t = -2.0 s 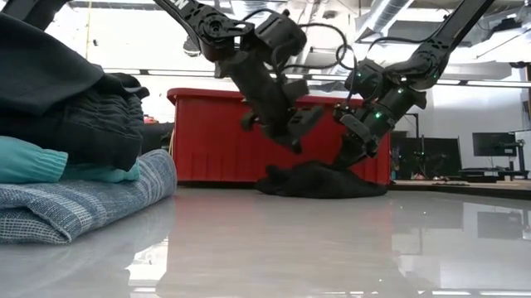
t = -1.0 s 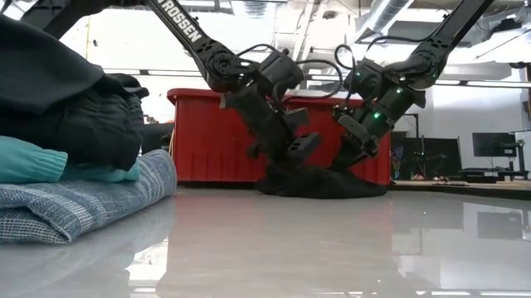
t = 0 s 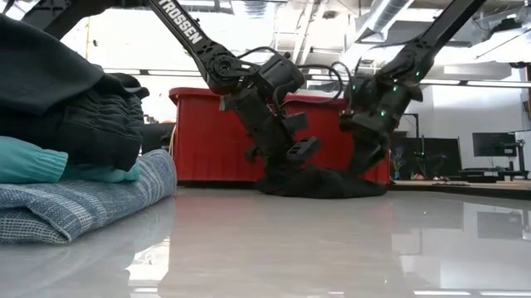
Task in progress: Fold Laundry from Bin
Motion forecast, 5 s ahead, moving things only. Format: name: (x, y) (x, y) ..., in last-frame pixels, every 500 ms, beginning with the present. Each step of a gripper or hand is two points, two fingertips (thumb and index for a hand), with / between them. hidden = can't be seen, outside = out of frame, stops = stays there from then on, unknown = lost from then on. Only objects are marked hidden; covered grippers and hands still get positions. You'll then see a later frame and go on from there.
small black garment: (320, 180) (304, 181) (302, 181) (304, 181) (314, 181) (314, 181) (310, 170) (291, 118) (247, 63) (173, 27) (110, 27)
left gripper: (288, 183)/(296, 181) (286, 183)/(295, 181) (278, 130)/(286, 129) (262, 159)/(280, 154) (265, 177)/(296, 171) (277, 183)/(298, 175) (282, 174)/(296, 165) (264, 105)/(273, 97) (216, 39)/(224, 34) (162, 4)/(170, 0) outside
right gripper: (348, 175)/(353, 176) (339, 182)/(347, 185) (340, 183)/(351, 186) (338, 182)/(357, 188) (342, 183)/(358, 187) (341, 183)/(355, 187) (338, 170)/(350, 173) (325, 102)/(335, 109) (280, 41)/(290, 50) (203, 6)/(212, 18) (148, 1)/(156, 10)

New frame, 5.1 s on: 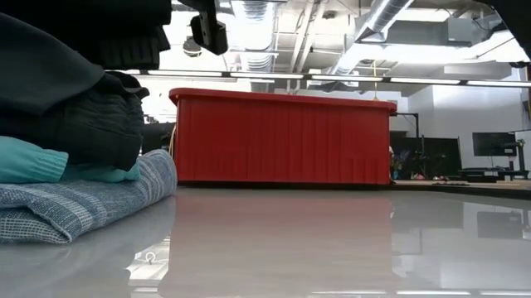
small black garment: (98, 27) (83, 41) (84, 54) (89, 66) (93, 70) (95, 70) (101, 70) (101, 70) (100, 75) (102, 83) (101, 79)
left gripper: outside outside outside outside (36, 54)/(40, 41) (47, 54)/(53, 42) (50, 54)/(56, 43) (48, 54)/(55, 43) (48, 54)/(55, 43) (48, 62)/(55, 52) (45, 60)/(52, 49)
right gripper: (137, 0)/(145, 8) (114, 0)/(123, 18) (99, 10)/(124, 47) (95, 23)/(131, 69) (98, 30)/(134, 73) (117, 50)/(149, 90) (168, 101)/(190, 132) (162, 0)/(178, 0) (51, 21)/(83, 76) (71, 54)/(90, 103) (69, 48)/(90, 102)

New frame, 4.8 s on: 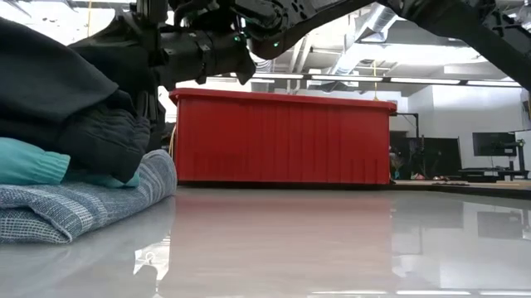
small black garment: (101, 79) (100, 78) (100, 77) (101, 76) (101, 75) (101, 75) (101, 76) (108, 87) (114, 95) hidden (258, 104)
dark garment with elastic waistband: (61, 107) (61, 107) (61, 107) (61, 107) (61, 107) (61, 107) (61, 107) (61, 110) (75, 106) (150, 86) (267, 118)
turquoise garment: (53, 166) (53, 166) (53, 166) (53, 166) (53, 166) (53, 166) (53, 166) (50, 169) (54, 166) (110, 149) (249, 167)
blue plaid towel: (83, 200) (83, 200) (83, 200) (83, 200) (83, 200) (83, 200) (83, 200) (80, 203) (86, 208) (150, 208) (263, 195)
left gripper: (48, 60)/(55, 50) (41, 60)/(48, 48) (32, 44)/(50, 32) (22, 28)/(51, 17) outside outside outside (62, 91)/(81, 62) (66, 93)/(87, 65) outside (113, 37)/(133, 0)
right gripper: (68, 48)/(90, 103) (71, 48)/(90, 99) (99, 46)/(113, 88) (127, 44)/(136, 77) (183, 62)/(192, 84) (182, 77)/(211, 112) (147, 95)/(184, 147) (135, 123)/(169, 185) (151, 137)/(166, 183) (220, 137)/(229, 178) (282, 142)/(290, 178)

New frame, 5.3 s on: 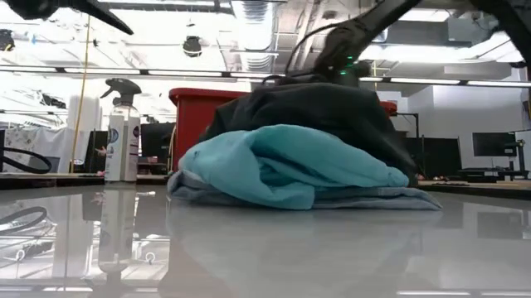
small black garment: (295, 105) (290, 103) (290, 103) (290, 103) (292, 102) (295, 100) (290, 97) (281, 92) (271, 88) hidden hidden
dark garment with elastic waistband: (309, 126) (303, 127) (303, 127) (303, 127) (305, 126) (306, 125) (302, 123) (296, 120) (290, 117) (302, 82) (319, 39)
turquoise garment: (286, 166) (280, 169) (280, 169) (280, 169) (284, 169) (288, 169) (285, 167) (279, 165) (273, 162) (288, 121) (308, 71)
blue plaid towel: (300, 194) (295, 195) (295, 195) (295, 195) (300, 195) (304, 195) (298, 194) (286, 194) (275, 193) (282, 161) (294, 121)
left gripper: (134, 34)/(158, 0) (186, 105)/(222, 74) (183, 131)/(215, 99) (180, 158)/(207, 124) (174, 174)/(202, 137) (155, 172)/(190, 139) (155, 172)/(190, 142) (173, 178)/(203, 147) (191, 185)/(216, 152) (218, 151)/(238, 119) (247, 106)/(262, 76)
right gripper: (319, 145)/(328, 178) (336, 141)/(348, 174) (335, 130)/(356, 162) (334, 120)/(364, 150) (342, 133)/(369, 165) (348, 145)/(371, 178) (344, 144)/(363, 177) (337, 142)/(351, 176) (329, 141)/(339, 174) (334, 106)/(342, 138) (341, 63)/(349, 94)

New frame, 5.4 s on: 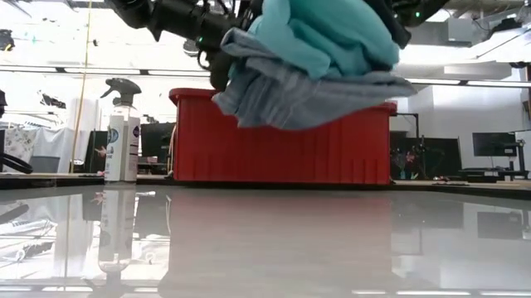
small black garment: hidden hidden (278, 7) (267, 86) (255, 165) (253, 183) stops
dark garment with elastic waistband: (332, 4) (319, 3) (295, 8) hidden hidden hidden hidden hidden hidden hidden hidden
turquoise garment: (324, 31) (308, 19) (280, 38) hidden hidden hidden hidden hidden hidden hidden hidden
blue plaid towel: (304, 89) (298, 62) (282, 58) hidden hidden hidden hidden hidden hidden hidden hidden
left gripper: (270, 70)/(280, 41) (269, 54)/(278, 27) (253, 63)/(264, 38) (248, 96)/(259, 75) (243, 130)/(253, 113) (236, 137)/(252, 116) (227, 137)/(249, 114) (225, 135)/(248, 113) (224, 134)/(247, 112) (219, 125)/(241, 107) (214, 102)/(233, 90)
right gripper: (347, 29)/(355, 58) (334, 15)/(343, 41) (314, 23)/(322, 46) (309, 69)/(317, 89) (304, 115)/(312, 132) (299, 121)/(313, 141) (298, 120)/(315, 141) (300, 112)/(314, 128) (304, 101)/(316, 110) (311, 93)/(320, 97) (317, 82)/(324, 86)
hand on the left: outside outside outside outside (128, 48)/(71, 58) (80, 71)/(41, 77) (61, 70)/(32, 73) (72, 59)/(50, 64) (70, 58)/(55, 57) (55, 66)/(46, 54) outside
hand on the right: outside outside outside outside (361, 51)/(411, 79) (387, 80)/(434, 87) (399, 73)/(441, 79) outside outside outside outside

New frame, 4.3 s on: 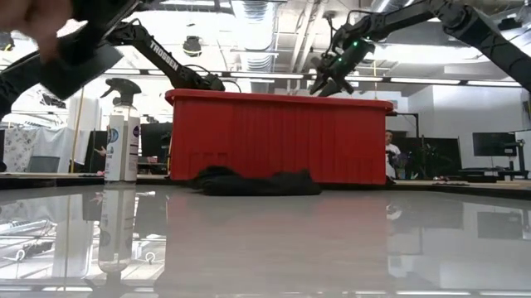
left gripper: (224, 134)/(247, 112) (212, 112)/(231, 99) (218, 86)/(236, 75) (216, 50)/(234, 31) (185, 19)/(208, 2) (151, 44)/(178, 0) (172, 106)/(202, 70) (188, 151)/(221, 118) (192, 172)/(227, 142) (192, 179)/(229, 154) (192, 185)/(231, 165)
right gripper: (309, 94)/(319, 97) (314, 93)/(322, 97) (321, 66)/(328, 71) (334, 41)/(339, 50) (338, 34)/(342, 46) (347, 64)/(355, 75) (334, 110)/(344, 122) (310, 151)/(321, 162) (294, 175)/(307, 184) (292, 175)/(305, 186) (289, 176)/(302, 187)

